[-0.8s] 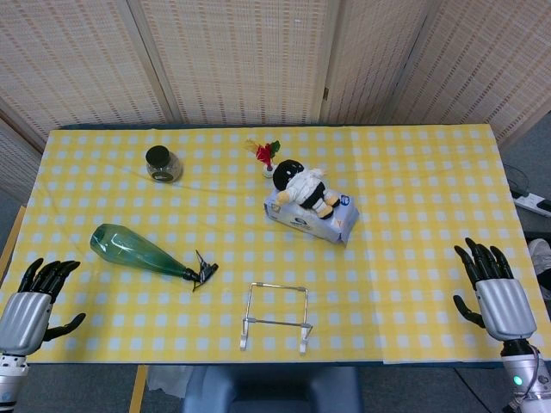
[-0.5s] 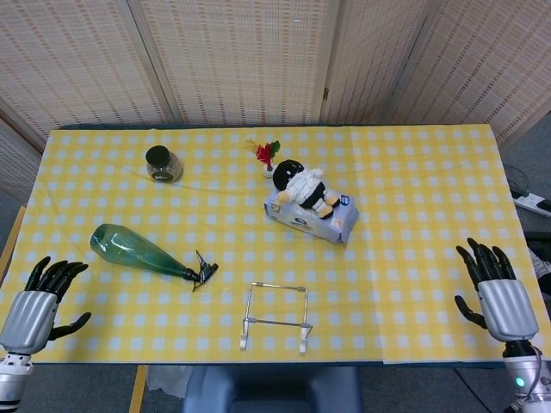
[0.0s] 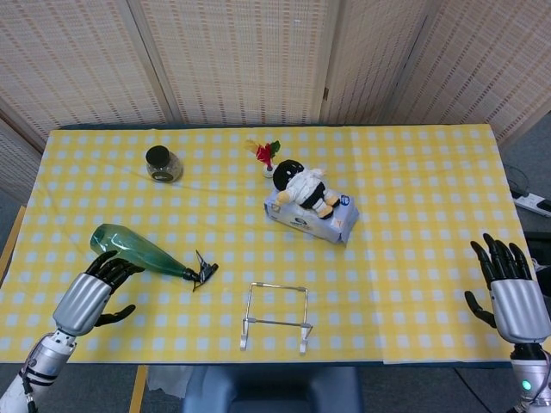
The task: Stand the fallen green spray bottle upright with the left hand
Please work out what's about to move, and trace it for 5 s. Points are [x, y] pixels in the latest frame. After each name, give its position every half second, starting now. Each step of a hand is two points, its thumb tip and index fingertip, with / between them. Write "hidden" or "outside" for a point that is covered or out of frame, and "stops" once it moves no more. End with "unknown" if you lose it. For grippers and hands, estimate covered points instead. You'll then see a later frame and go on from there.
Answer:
green spray bottle: [145, 254] [145, 254] [145, 254] [145, 254] [145, 254] [144, 253] [141, 251] [146, 248] [160, 240] [153, 234] [141, 234]
left robot hand: [134, 306]/[143, 269] [152, 290]/[166, 256] [166, 278]/[182, 247] [164, 284]/[179, 255] [166, 283]/[180, 255] [169, 282]/[182, 255] [169, 278]/[180, 253] [172, 273]/[181, 250] [166, 259]/[168, 233] [144, 241]/[141, 217] [131, 233]/[128, 214]
right robot hand: [467, 293]/[472, 243] [471, 294]/[477, 243] [474, 295]/[481, 244] [475, 295]/[482, 244] [478, 294]/[487, 242] [477, 295]/[484, 243] [474, 296]/[480, 244] [474, 297]/[481, 244] [473, 298]/[479, 246] [470, 299]/[475, 248] [470, 299]/[474, 248]

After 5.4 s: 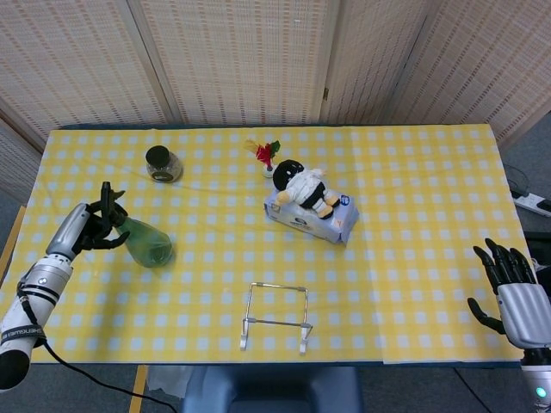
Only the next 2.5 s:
left robot hand: [128, 232]/[126, 214] [133, 234]/[131, 215] [138, 240]/[132, 213] [134, 242]/[119, 202] [112, 245]/[103, 213] [60, 279]/[46, 258]

